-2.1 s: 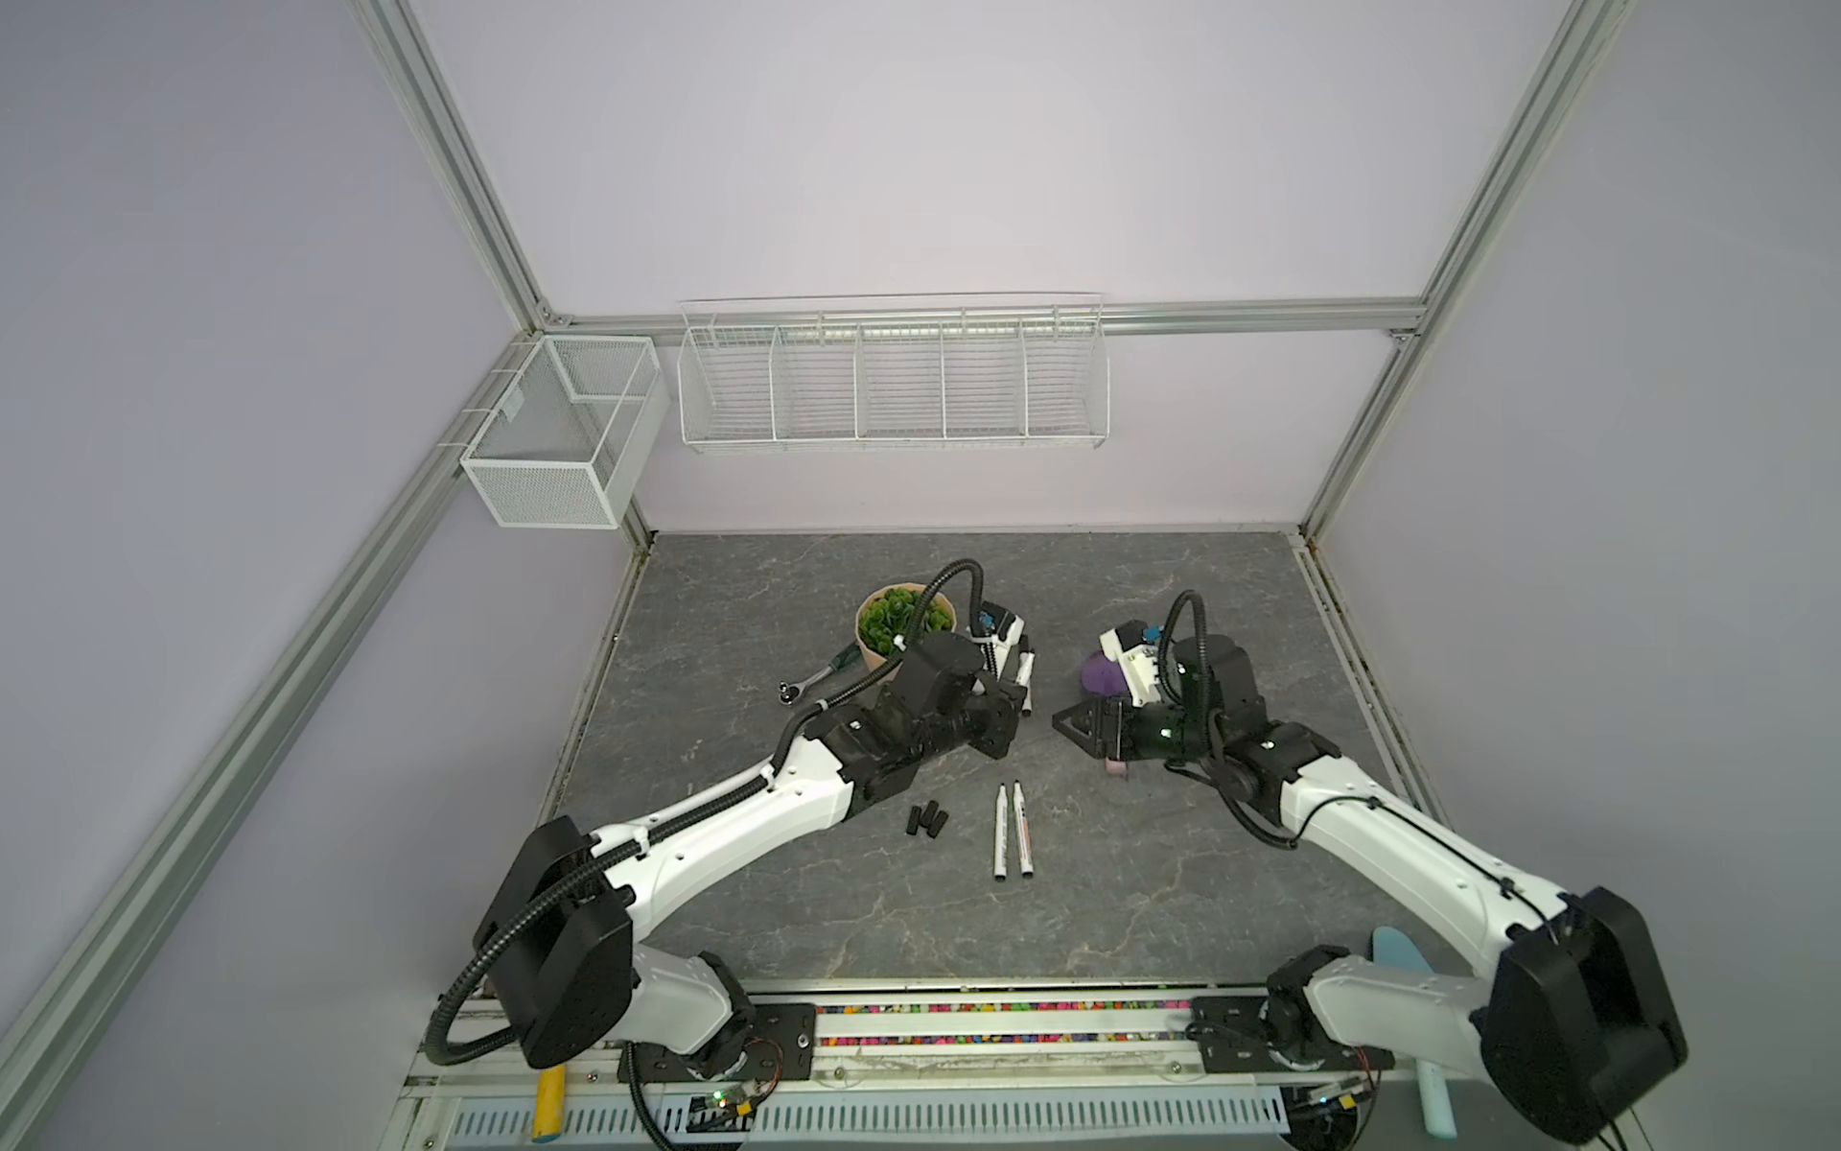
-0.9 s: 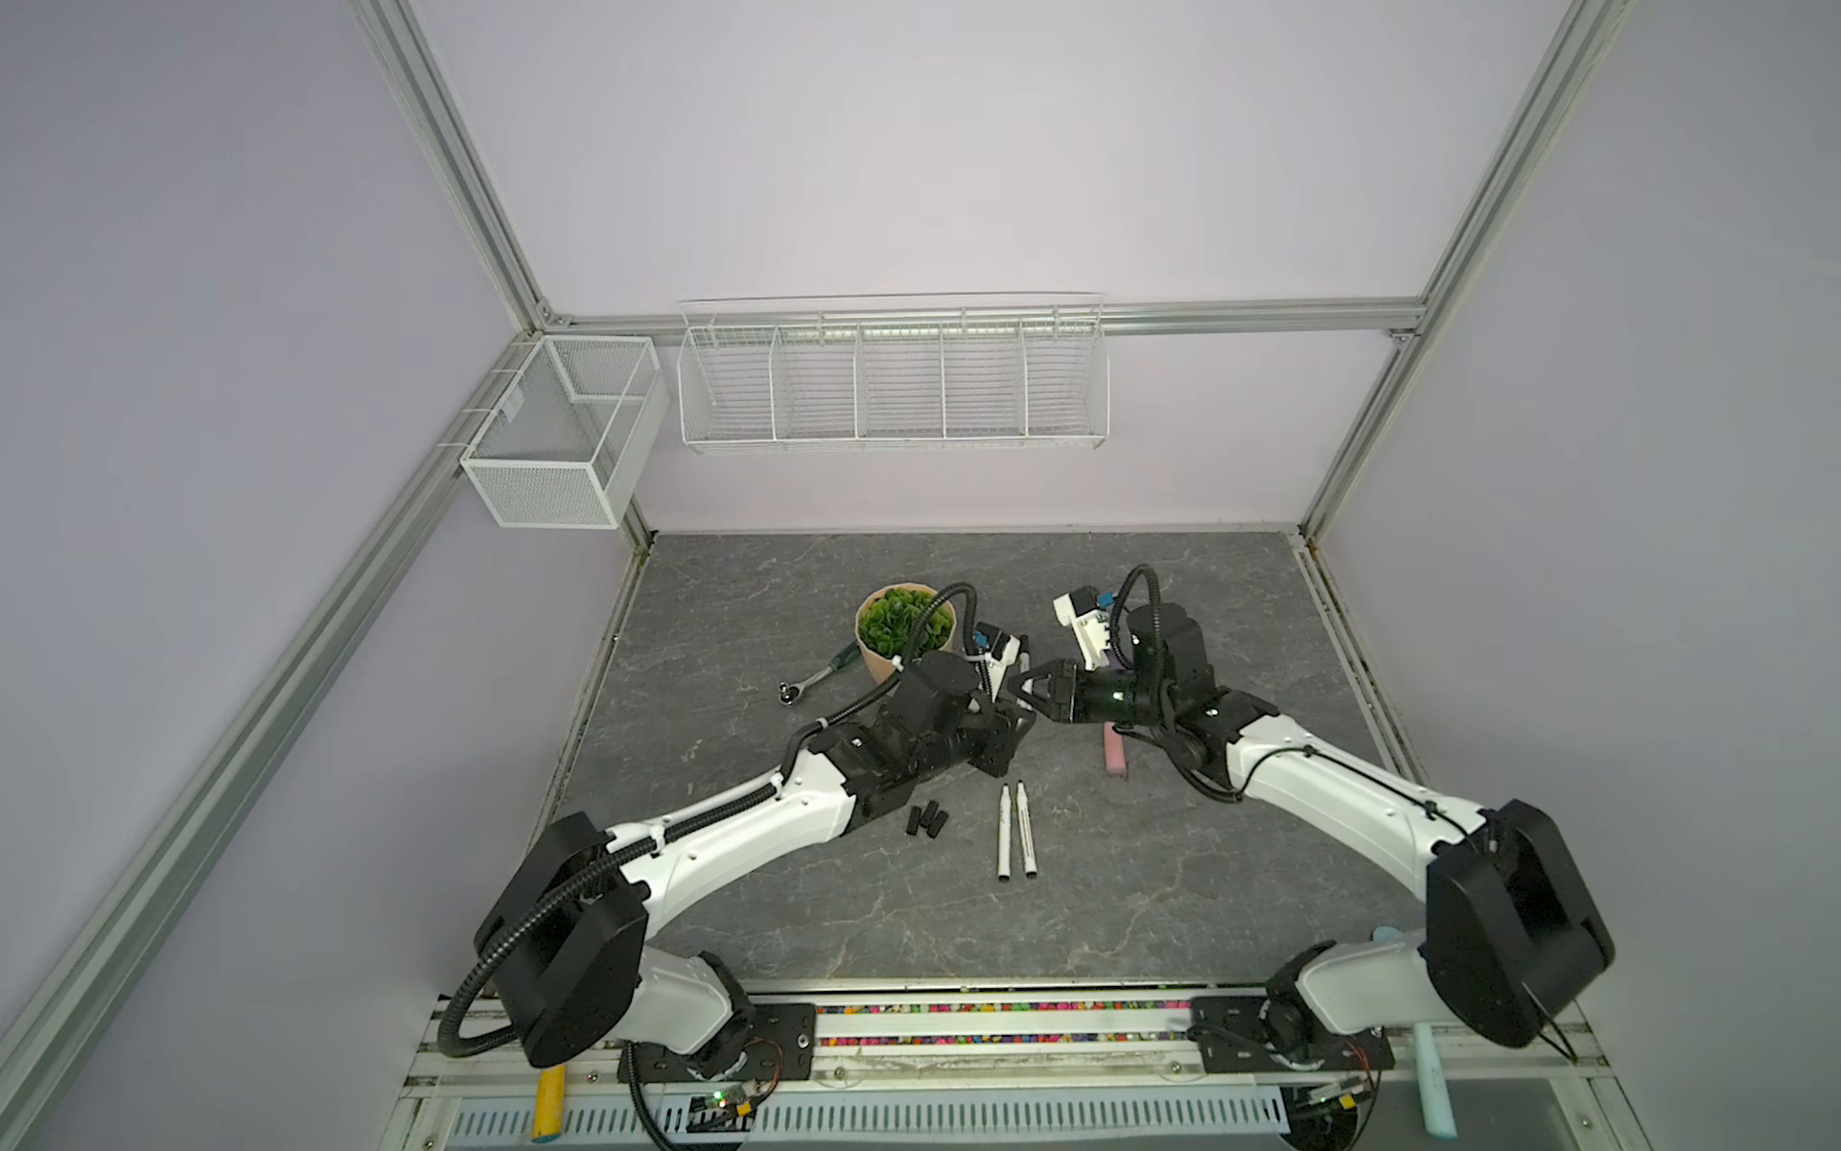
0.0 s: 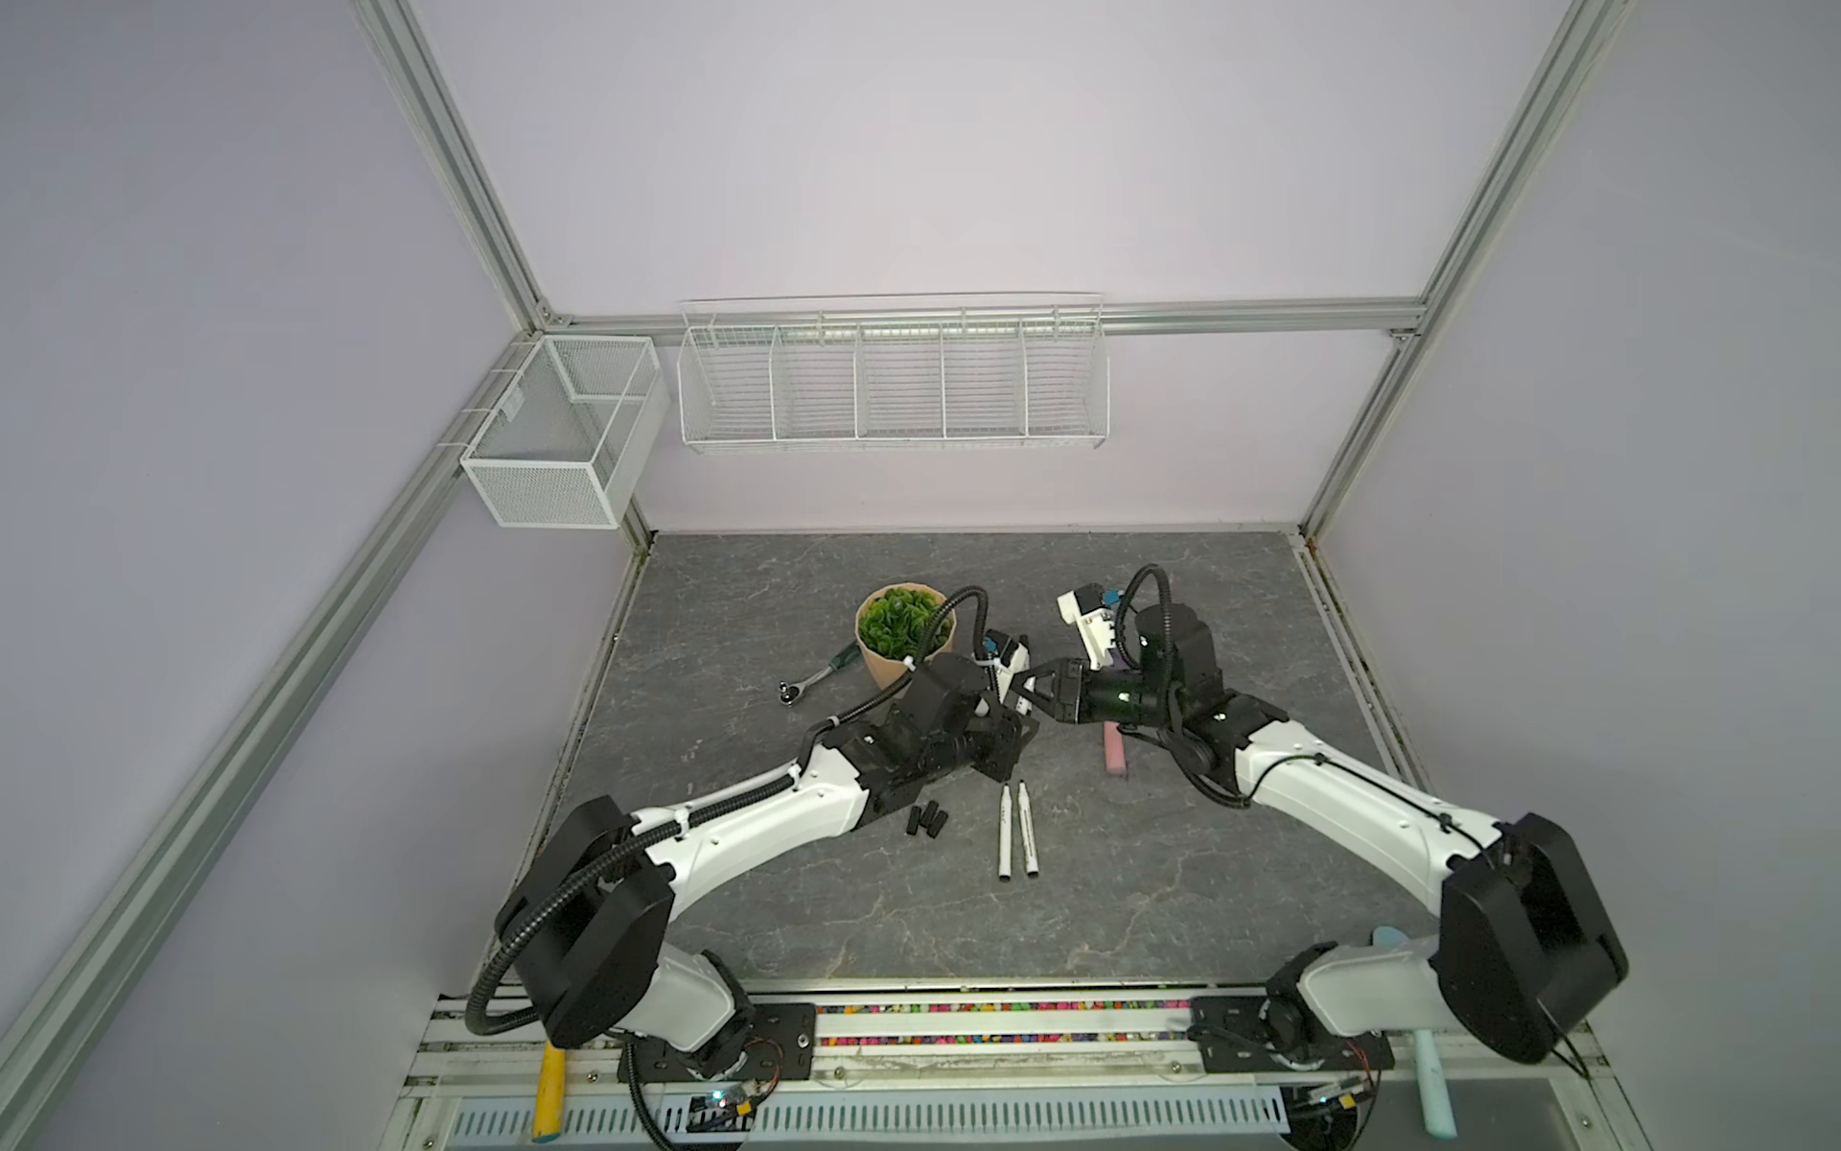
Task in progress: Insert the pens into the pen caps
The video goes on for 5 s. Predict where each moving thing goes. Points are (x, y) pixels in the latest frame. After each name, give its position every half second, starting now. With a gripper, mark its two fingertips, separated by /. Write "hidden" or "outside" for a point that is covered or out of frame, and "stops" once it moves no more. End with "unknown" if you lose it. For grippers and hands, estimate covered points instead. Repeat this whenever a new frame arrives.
white marker pen: (1021, 722) (1021, 721) (1023, 718) (1024, 706) (1024, 687) stops
black pen cap: (1027, 682) (1027, 685) (1030, 681) (1030, 669) (1026, 652) stops
black pen cap: (912, 820) (912, 820) (912, 820) (912, 820) (912, 820) (912, 820) (908, 820) (895, 818) (874, 811) (856, 801) (837, 794)
left gripper: (1036, 719)/(1030, 731) (1036, 716)/(1030, 727) (1037, 714)/(1032, 725) (998, 716)/(996, 727) (930, 720)/(934, 731) (882, 718)/(891, 729) (867, 711)/(876, 722) stops
right gripper: (1018, 679)/(1018, 691) (1018, 685)/(1018, 696) (1023, 681)/(1023, 695) (1003, 709)/(1007, 723) (964, 759)/(973, 773) (933, 803)/(946, 819) (917, 821)/(934, 839) (915, 810)/(932, 827) (923, 800)/(938, 817) (925, 796)/(939, 812) (918, 788)/(929, 803)

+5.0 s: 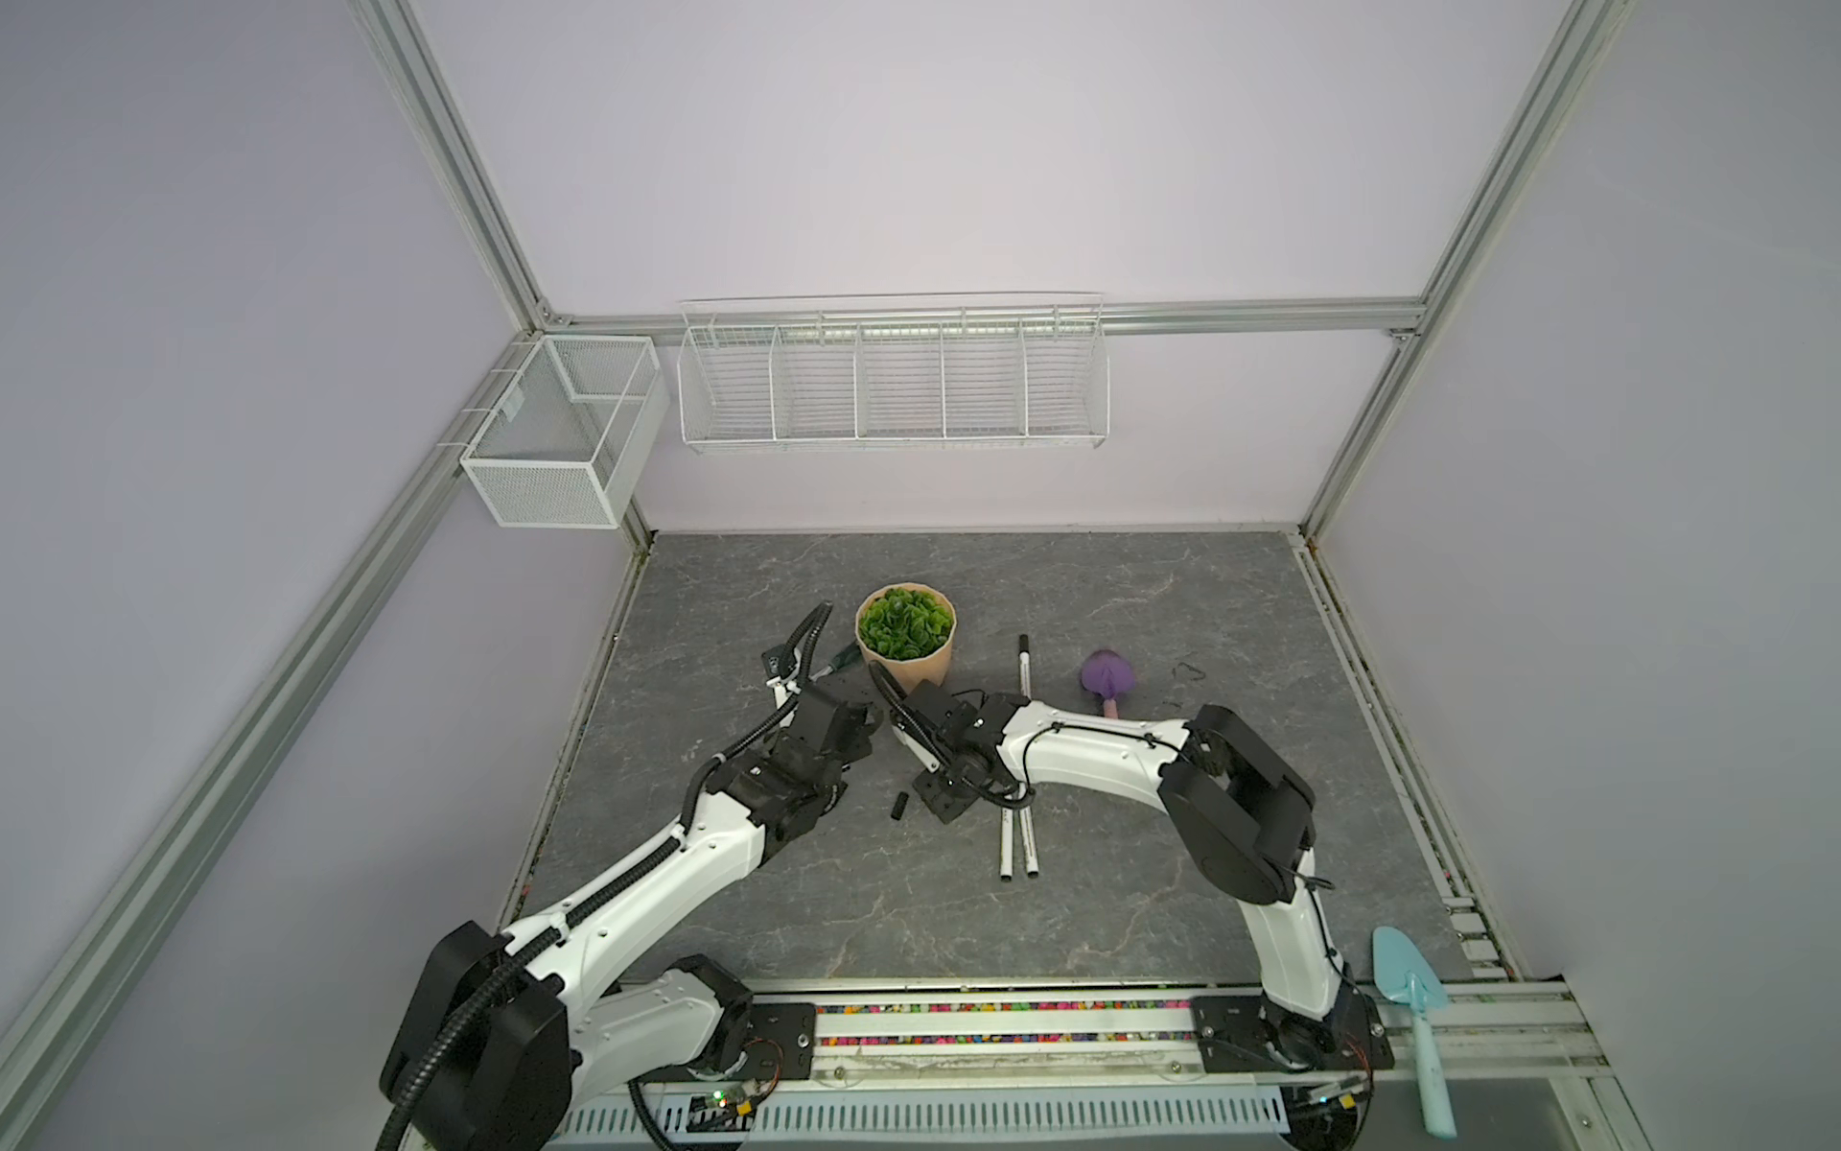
white marker pen: hidden hidden hidden (995, 728) (996, 726) (997, 724) (998, 722) (999, 722) (1002, 723) (1002, 717) (992, 679)
black pen cap: (837, 794) hidden hidden hidden hidden hidden (745, 716) (735, 703) (730, 691) (724, 681) (722, 673)
left gripper: (866, 714)/(874, 725) (912, 720)/(919, 732) (958, 727)/(963, 739) (1004, 734)/(1007, 745) (1005, 732)/(1008, 743) (1006, 730)/(1009, 741) (1007, 728)/(1010, 740) (1007, 727)/(1010, 739) (1011, 723)/(1014, 735) (1015, 710)/(1015, 725) (998, 693)/(1001, 708)
right gripper: (918, 788)/(929, 803) (947, 746)/(955, 760) (977, 704)/(981, 716) (1007, 662)/(1007, 673) (1004, 661)/(1004, 672) (1001, 660)/(1001, 671) (998, 659)/(998, 670) (999, 665)/(999, 677) (1004, 667)/(1004, 679) (1014, 669)/(1015, 683) (1007, 691)/(1010, 705)

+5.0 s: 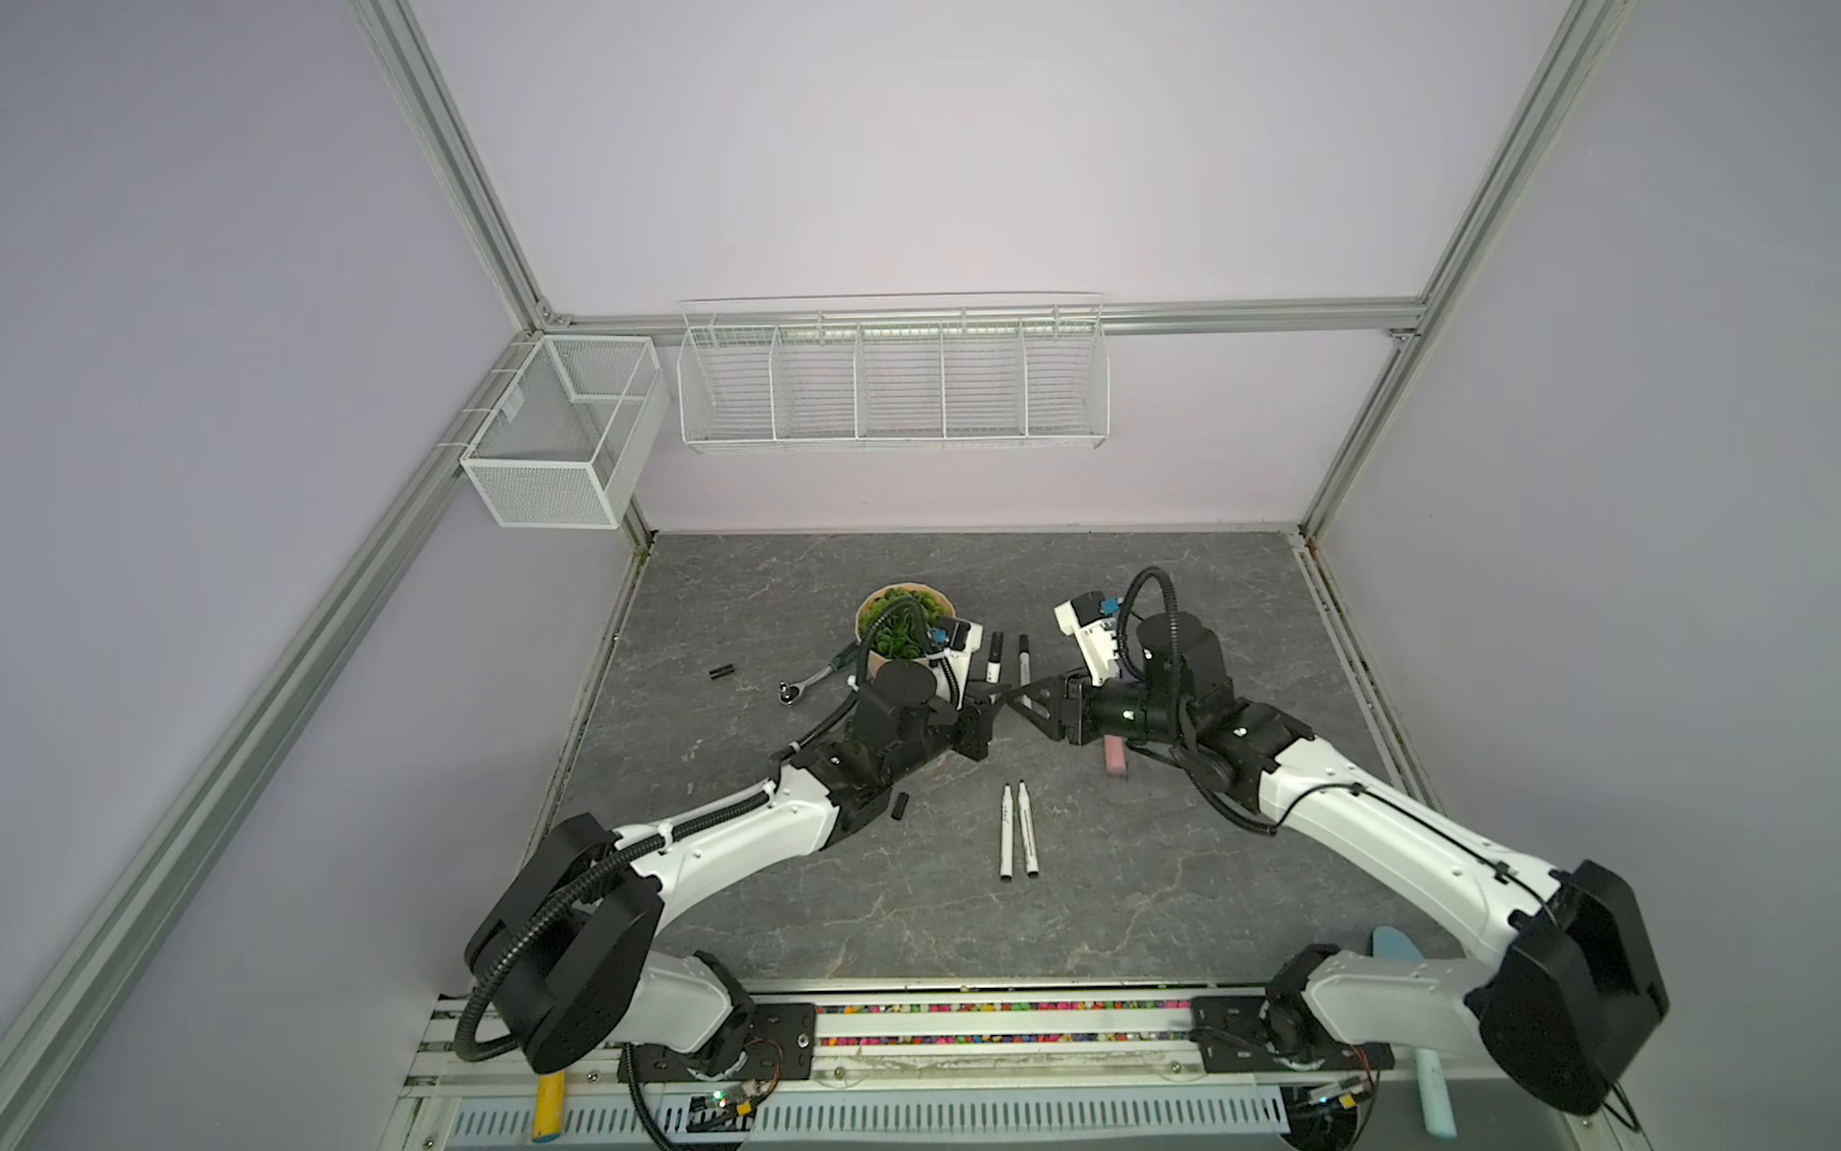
white marker pen: (992, 679) (997, 708) (997, 716) (995, 719) (995, 719) (988, 717) (982, 710) (980, 704) (978, 700) (981, 714) (982, 738)
black pen cap: (995, 647) (1002, 669) (1003, 674) (1001, 676) (1006, 676) (1000, 672) (994, 664) (989, 654) (987, 649) (991, 666) (993, 693)
right gripper: (1007, 691)/(1010, 705) (1012, 669)/(1012, 683) (1006, 665)/(1006, 678) (999, 665)/(999, 676) (1005, 665)/(1005, 676) (998, 660)/(998, 672) (988, 650)/(988, 661) (983, 641)/(983, 652) (979, 637)/(979, 648) (985, 654)/(985, 666) (987, 679)/(987, 691)

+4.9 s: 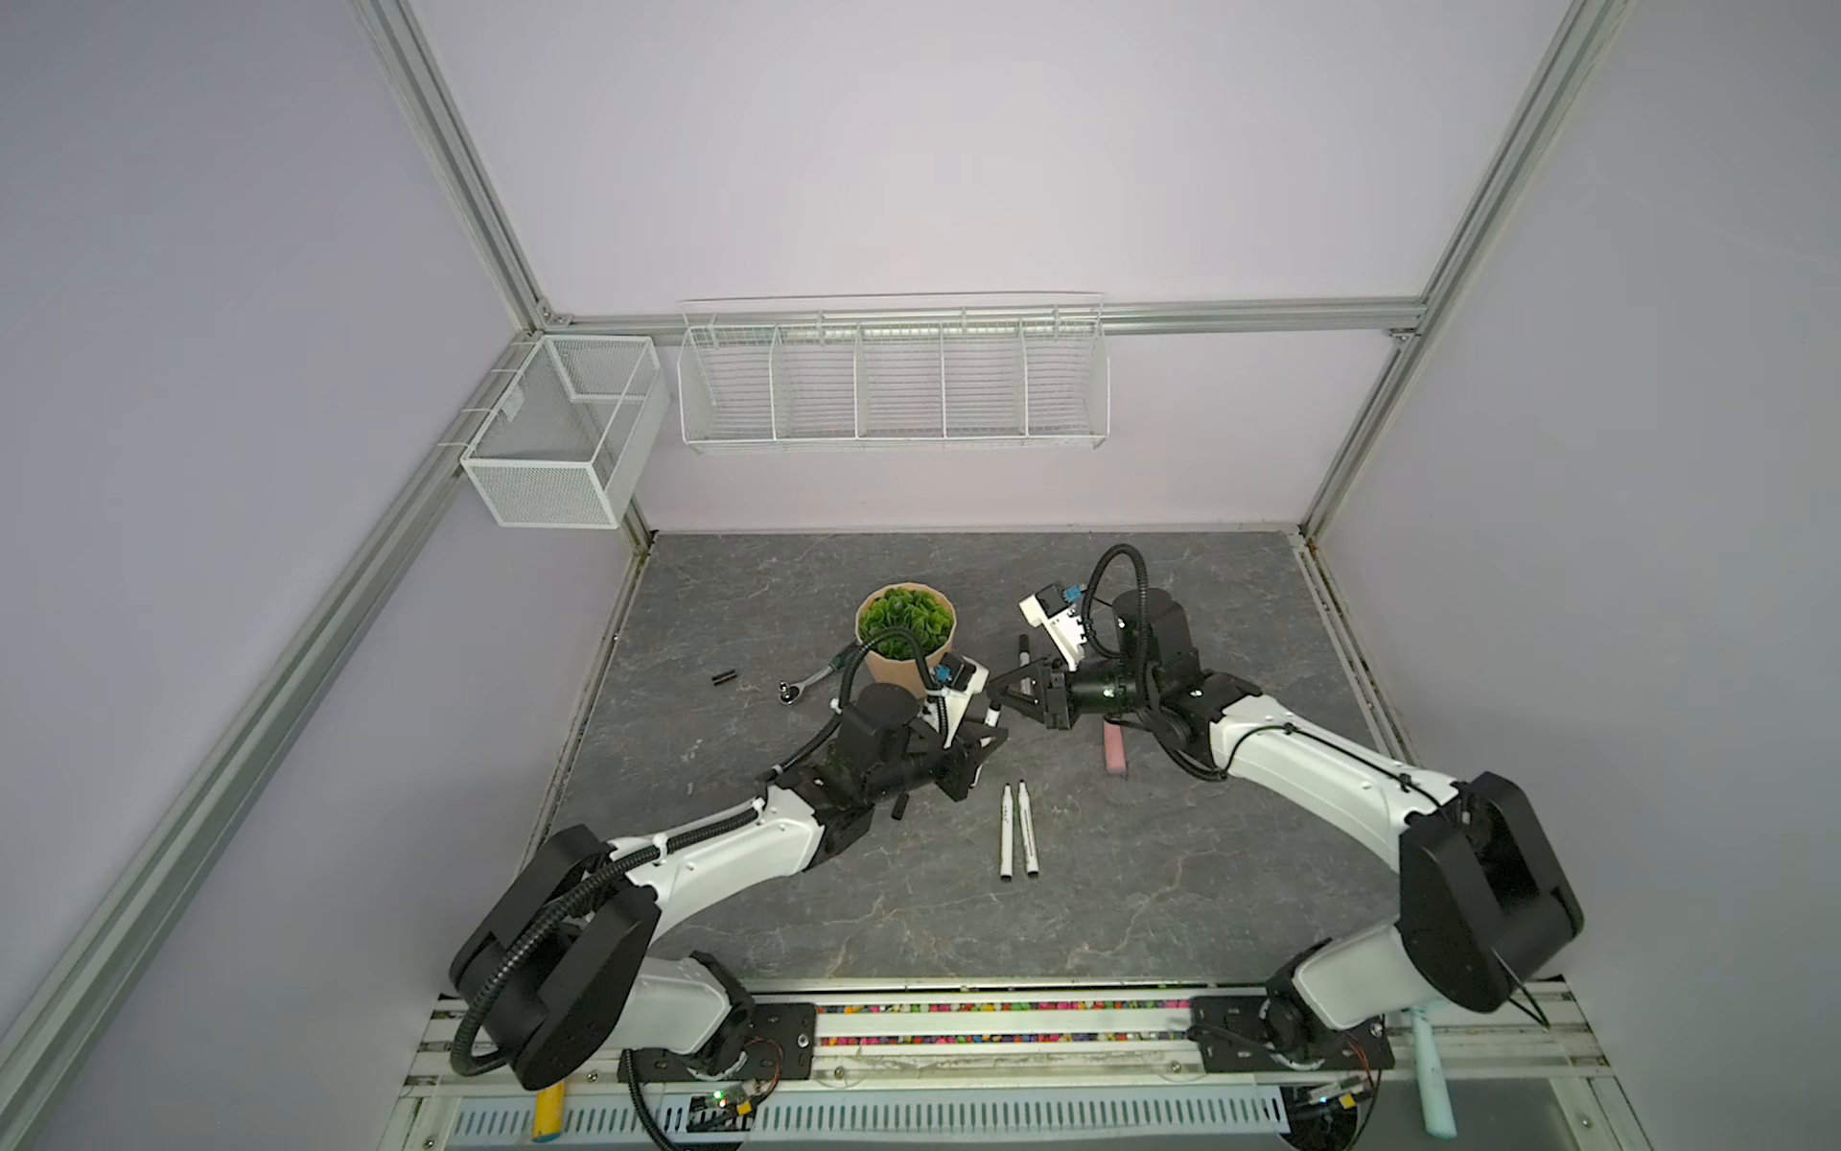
white marker pen: (984, 740) (975, 731) (1002, 745) (1024, 724) (1021, 683) (1000, 689) stops
black pen cap: (995, 696) (984, 682) (1006, 696) (1025, 677) (1018, 630) hidden (1015, 659) stops
left gripper: (998, 731)/(1001, 742) (990, 716)/(992, 728) (1014, 731)/(1017, 742) (1032, 711)/(1034, 723) (1023, 664)/(1028, 677) (995, 681)/(1013, 686) (997, 675)/(1014, 680) (873, 638)/(884, 649) (757, 624)/(769, 632) (733, 641)/(750, 640) (727, 659)/(749, 652)
right gripper: (990, 682)/(990, 693) (975, 668)/(975, 679) (1000, 682)/(1000, 693) (1024, 681)/(1024, 695) (1074, 644)/(1077, 656) (1080, 661)/(1083, 673) (1082, 674)/(1085, 686) (1071, 683)/(1074, 694) (1049, 695)/(1052, 707) stops

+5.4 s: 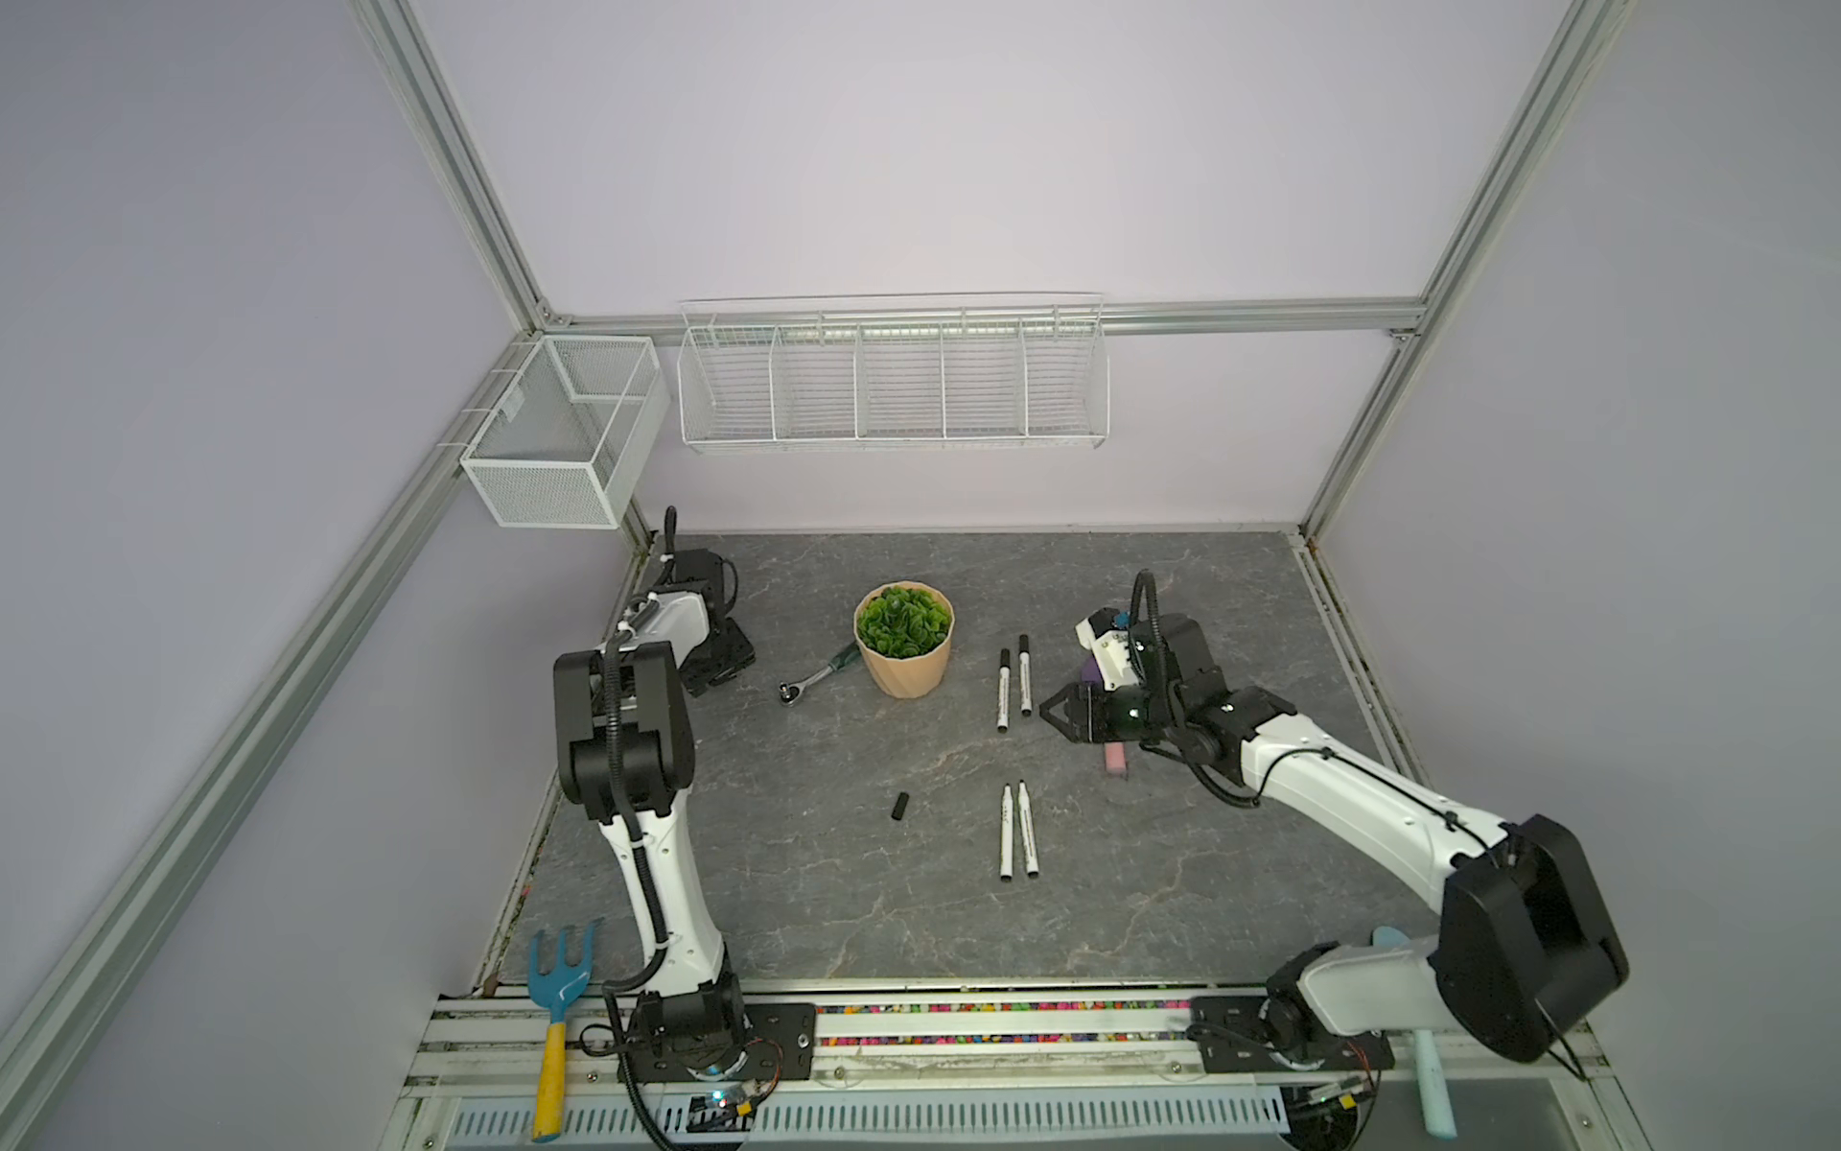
left gripper: (722, 673)/(748, 662) (717, 676)/(743, 662) (714, 679)/(740, 664) (718, 681)/(739, 669) (721, 682)/(739, 673) (800, 687)/(812, 692) (882, 702)/(889, 714) (922, 716)/(927, 730) (952, 719)/(955, 734) stops
right gripper: (1039, 702)/(1041, 714) (1039, 702)/(1041, 714) (1039, 700)/(1041, 711) (1041, 699)/(1044, 711) (1041, 699)/(1044, 711) (1050, 692)/(1053, 703) (1054, 703)/(1058, 715) (1052, 742)/(1057, 754) (1039, 788)/(1044, 800) (1024, 791)/(1033, 806) (976, 741)/(982, 755)

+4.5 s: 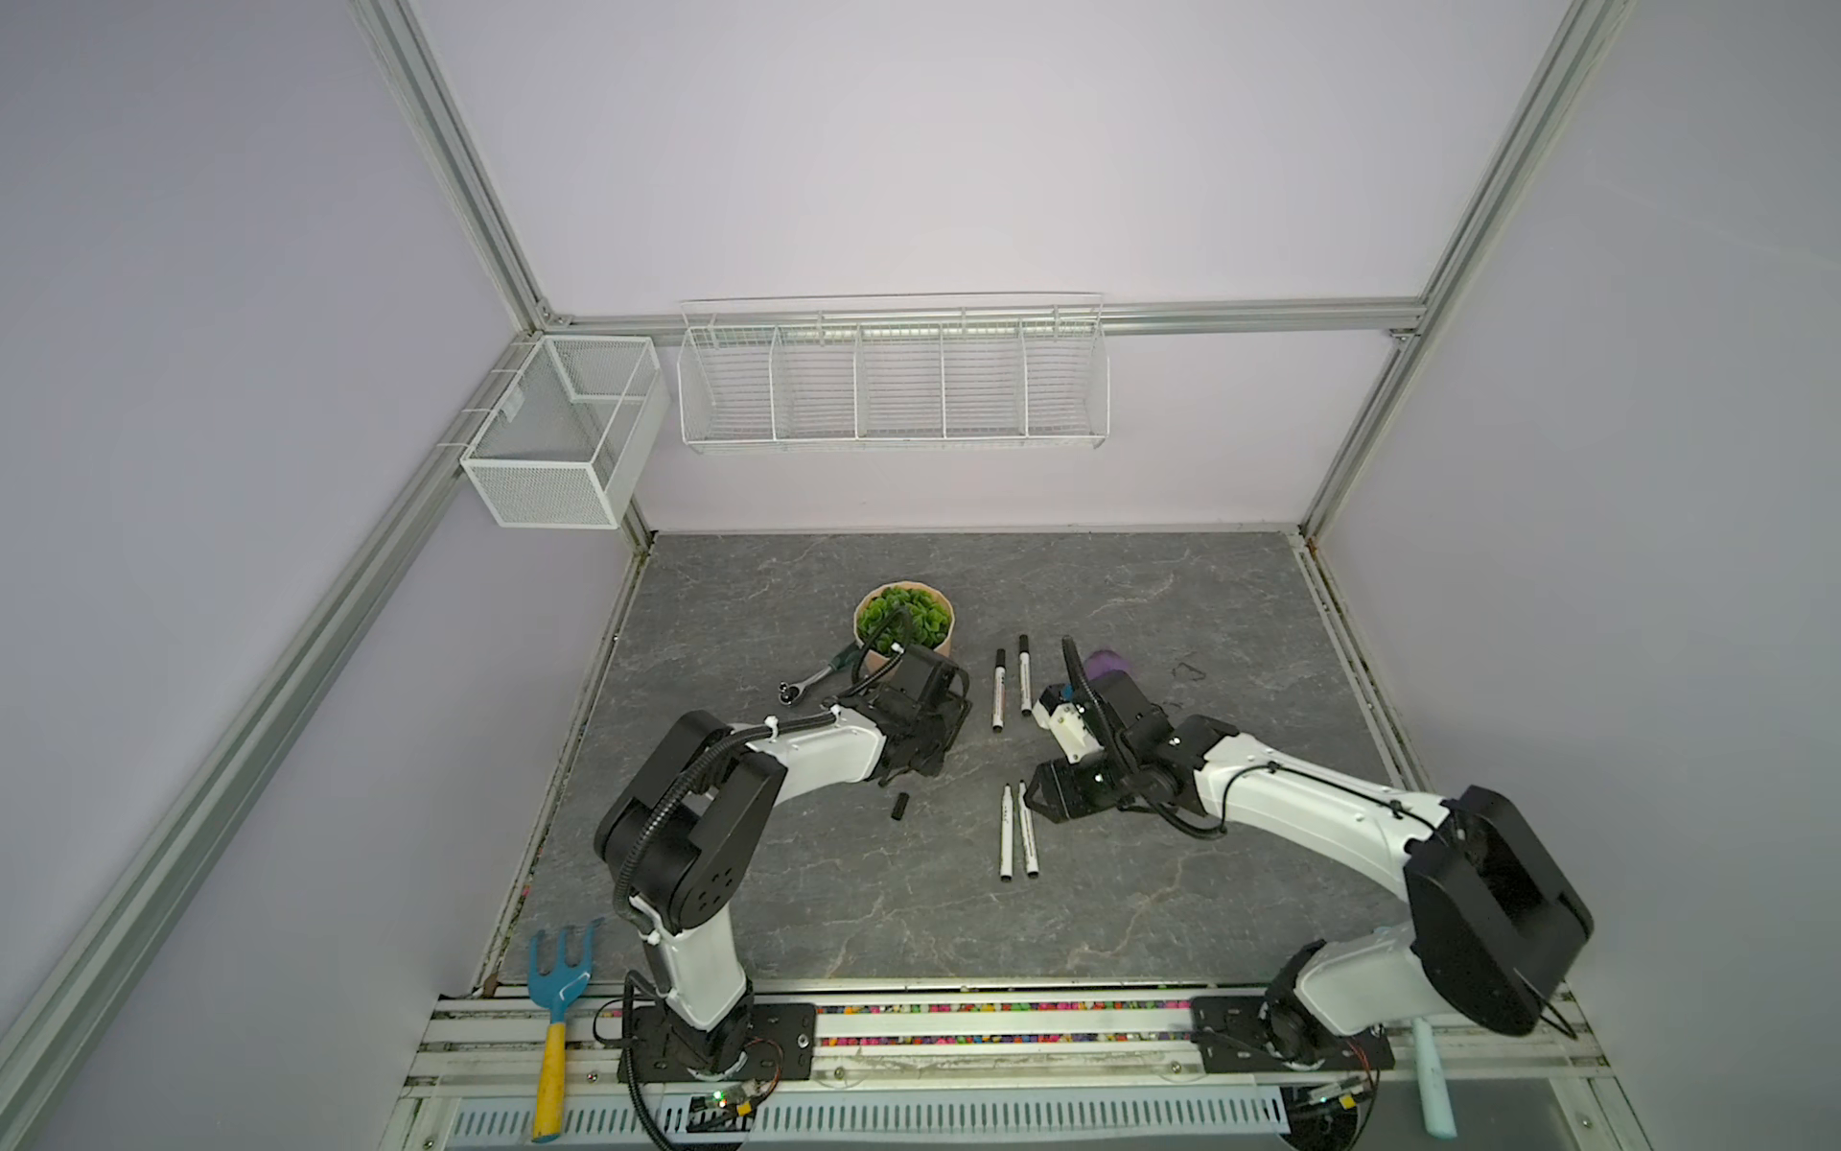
white marker pen: (1027, 829) (1027, 829) (1027, 829) (1027, 829) (1027, 829) (1031, 827) (1035, 826) (1057, 786) (1016, 707) (1010, 691) (1012, 685)
left gripper: (955, 716)/(958, 731) (962, 719)/(963, 733) (964, 717)/(961, 734) (961, 712)/(956, 738) (931, 695)/(920, 721) (921, 688)/(912, 713) (918, 685)/(912, 708) (942, 696)/(936, 721) (1005, 723)/(1000, 741) (1002, 709)/(1001, 734) (1004, 700)/(1004, 720)
right gripper: (1024, 791)/(1033, 806) (976, 741)/(982, 755) (964, 717)/(968, 731) (968, 711)/(971, 726) (988, 741)/(995, 755) (1005, 781)/(1018, 787) (1020, 823)/(1040, 818) (1048, 783)/(1063, 780) (1007, 699)/(1011, 710) (999, 680)/(1001, 692) (1004, 676)/(1006, 688)

